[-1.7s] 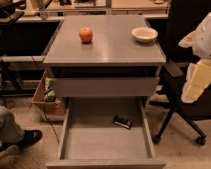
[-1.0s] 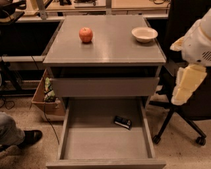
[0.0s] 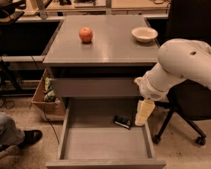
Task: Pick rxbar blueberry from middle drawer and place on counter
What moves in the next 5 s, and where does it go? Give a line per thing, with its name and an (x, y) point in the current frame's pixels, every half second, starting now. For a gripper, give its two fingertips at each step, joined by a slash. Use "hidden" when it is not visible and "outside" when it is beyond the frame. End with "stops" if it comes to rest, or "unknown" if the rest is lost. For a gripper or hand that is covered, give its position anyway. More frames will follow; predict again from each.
robot gripper with yellow fingers: (139, 124)/(136, 81) (137, 124)/(135, 82) (135, 126)/(134, 87) (133, 130)/(134, 96) (131, 134)/(133, 103) (130, 135)/(132, 105) (127, 133)/(129, 105) (121, 129)/(126, 106) (117, 128)/(123, 108) (116, 128)/(123, 110) (114, 127)/(122, 111)

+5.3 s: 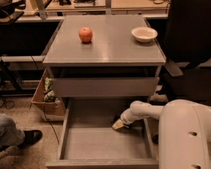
dark blue snack bar: (123, 122) (122, 124) (122, 126) (128, 126) (136, 119) (143, 113) (144, 112) (147, 99) (145, 84) (137, 67) (128, 58)
grey drawer: (106, 132) (106, 134) (106, 136) stops
robot gripper with yellow fingers: (114, 127)/(121, 113) (116, 125)/(119, 120) (115, 127)/(118, 122) (121, 126)/(123, 119) (128, 120)/(132, 112) (135, 114)/(138, 104) (135, 112)/(139, 103) (137, 100)/(141, 90) (134, 85)/(139, 74) (127, 68)/(132, 57) (118, 59)/(123, 48)

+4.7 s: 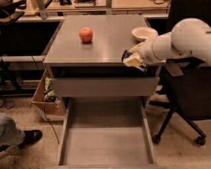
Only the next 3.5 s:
dark blue snack bar: (135, 61) (124, 56) (114, 50) (109, 52) (108, 52) stops
robot gripper with yellow fingers: (125, 62)/(130, 51) (115, 57)/(119, 46) (105, 52)/(109, 42) (101, 53)/(105, 43) (100, 54)/(104, 44) (105, 56)/(111, 38) (110, 57)/(118, 31) (114, 58)/(123, 27)

